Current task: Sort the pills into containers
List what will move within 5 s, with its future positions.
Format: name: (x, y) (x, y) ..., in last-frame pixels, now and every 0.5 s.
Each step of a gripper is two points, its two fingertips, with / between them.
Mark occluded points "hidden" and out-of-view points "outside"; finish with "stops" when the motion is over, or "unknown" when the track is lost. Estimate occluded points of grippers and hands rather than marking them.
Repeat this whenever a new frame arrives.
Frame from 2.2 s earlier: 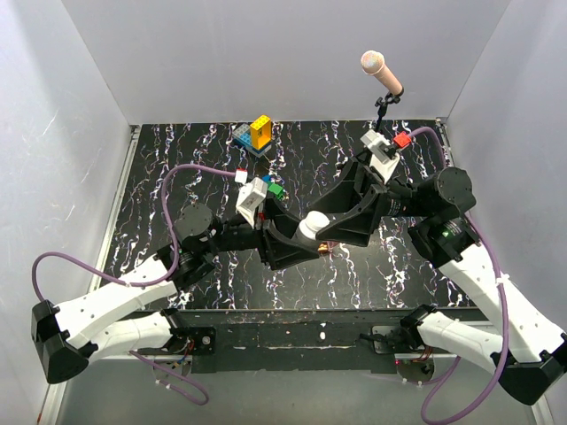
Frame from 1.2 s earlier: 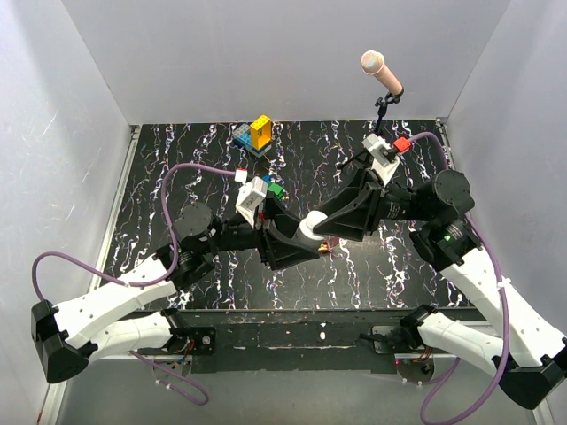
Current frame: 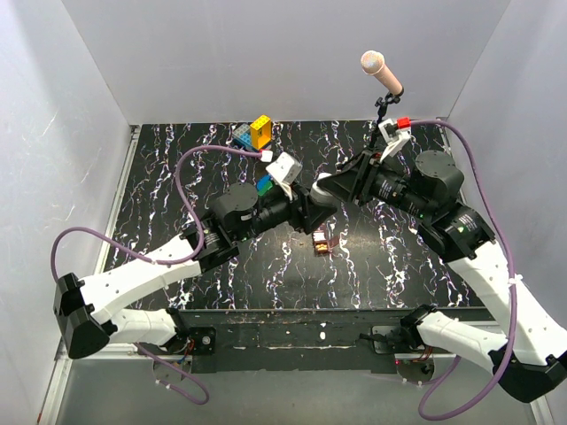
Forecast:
white-capped pill bottle: (320, 194) (325, 189) (315, 202) (305, 215) (297, 229) (308, 237) (312, 240) (312, 236) (312, 223) (316, 206) (315, 203)
robot's left gripper: (322, 193)/(334, 204) (325, 189)/(340, 199) (312, 188)/(328, 197) (300, 200)/(314, 211) (307, 229)/(312, 246) (324, 241)/(325, 260) (325, 241)/(325, 260) (324, 240)/(325, 259) (318, 222)/(325, 238) (321, 204)/(332, 218) (313, 201)/(327, 213)
robot's right gripper: (318, 182)/(326, 179) (325, 178)/(335, 178) (322, 187)/(340, 184) (321, 200)/(336, 190) (319, 225)/(315, 201) (319, 233)/(306, 209) (319, 235)/(308, 217) (318, 233)/(312, 221) (314, 215)/(313, 204) (316, 196)/(321, 188) (315, 194)/(321, 189)

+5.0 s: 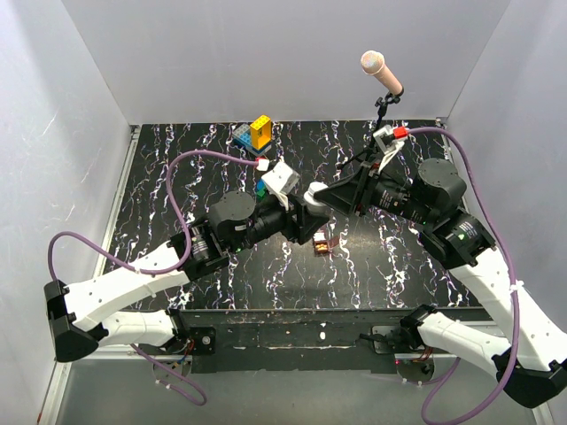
white-capped pill bottle: (315, 203) (295, 197) (288, 228) (305, 240) (310, 237) (314, 233) stops
robot's left gripper: (313, 201)/(327, 213) (295, 197)/(310, 207) (297, 228)/(304, 244) (315, 241)/(318, 259) (321, 240)/(323, 258) (326, 236)/(329, 254) (326, 235)/(329, 253) (323, 233)/(327, 249) (311, 216)/(322, 249) (299, 212)/(315, 243) (291, 213)/(311, 241)
robot's right gripper: (315, 194)/(321, 189) (318, 211)/(327, 194) (317, 230)/(313, 206) (318, 233)/(310, 209) (316, 232)/(309, 208) (313, 227)/(310, 214) (313, 227)/(311, 216) (314, 225)/(312, 213) (314, 221)/(314, 211) (312, 220)/(315, 211) (309, 222)/(315, 215)

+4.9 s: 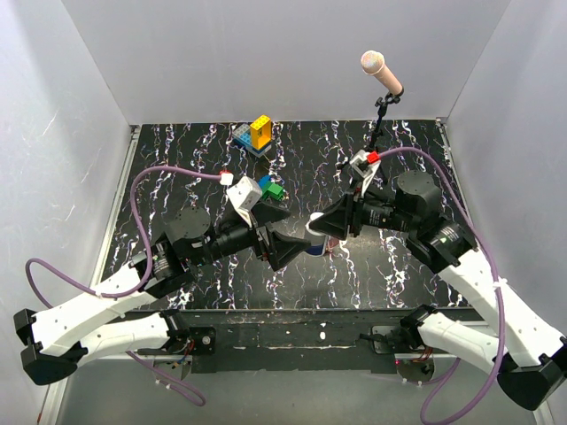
white-capped pill bottle: (316, 235) (318, 234) (334, 216) (362, 205) (367, 205) (367, 209) (368, 217) (367, 222) (365, 228) stops
robot's left gripper: (291, 213)/(311, 241) (290, 214)/(311, 242) (293, 216)/(314, 244) (295, 217)/(315, 245) (295, 218)/(315, 245) (296, 219)/(316, 246) (297, 220)/(316, 247) (294, 220)/(314, 247) (298, 223)/(321, 244) (302, 243)/(331, 251) (285, 245)/(312, 240)
robot's right gripper: (310, 222)/(315, 215) (309, 220)/(318, 216) (329, 201)/(340, 199) (363, 190)/(375, 191) (370, 189)/(382, 191) (371, 194)/(382, 198) (373, 199)/(384, 203) (372, 202)/(384, 207) (368, 208)/(392, 219) (367, 210)/(392, 220) (364, 222)/(391, 229)

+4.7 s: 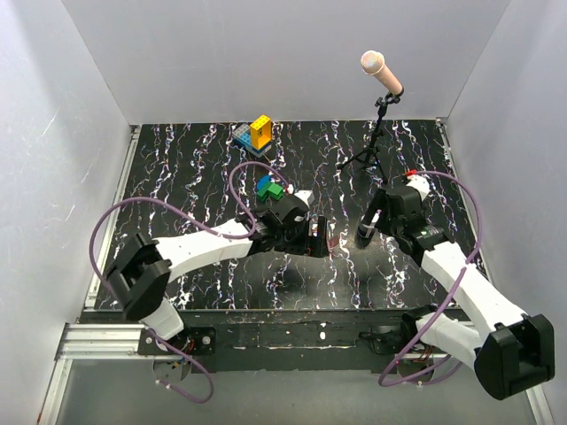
white-capped pill bottle: (366, 228) (366, 228) (366, 228) (366, 228) (367, 226) (364, 225) (360, 224) (355, 221) (352, 218) (348, 215) (347, 215)
robot's left gripper: (298, 248)/(327, 252) (284, 242)/(309, 234) (300, 240)/(316, 233) (311, 237)/(321, 233) (314, 238)/(320, 235) stops
robot's right gripper: (368, 215)/(394, 224) (357, 225)/(383, 231) (346, 243)/(363, 247) (348, 248)/(361, 255) (339, 247)/(349, 254) (336, 244)/(346, 251) (330, 245)/(338, 251) (326, 244)/(332, 249) (325, 244)/(330, 247) stops

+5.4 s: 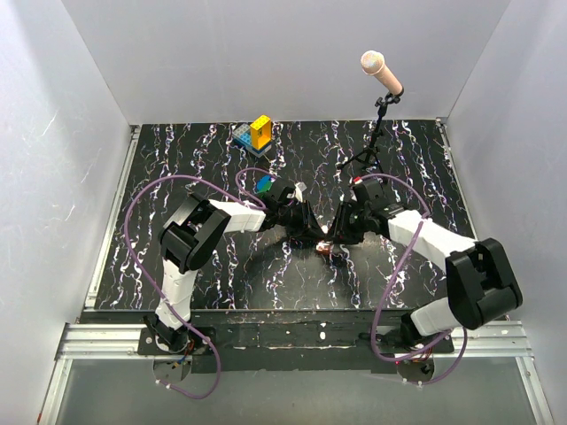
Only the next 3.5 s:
robot's left gripper: (318, 239)/(323, 237) (319, 239)/(323, 237) (319, 239)/(326, 236) (304, 239)/(324, 233) (287, 219)/(309, 213) (246, 203)/(273, 203) (202, 204)/(236, 202) unknown
robot's right gripper: (326, 239)/(332, 241) (325, 225)/(340, 230) (325, 222)/(344, 227) (325, 220)/(345, 225) (324, 217)/(346, 220) (331, 218)/(355, 220) (355, 218)/(381, 223) unknown

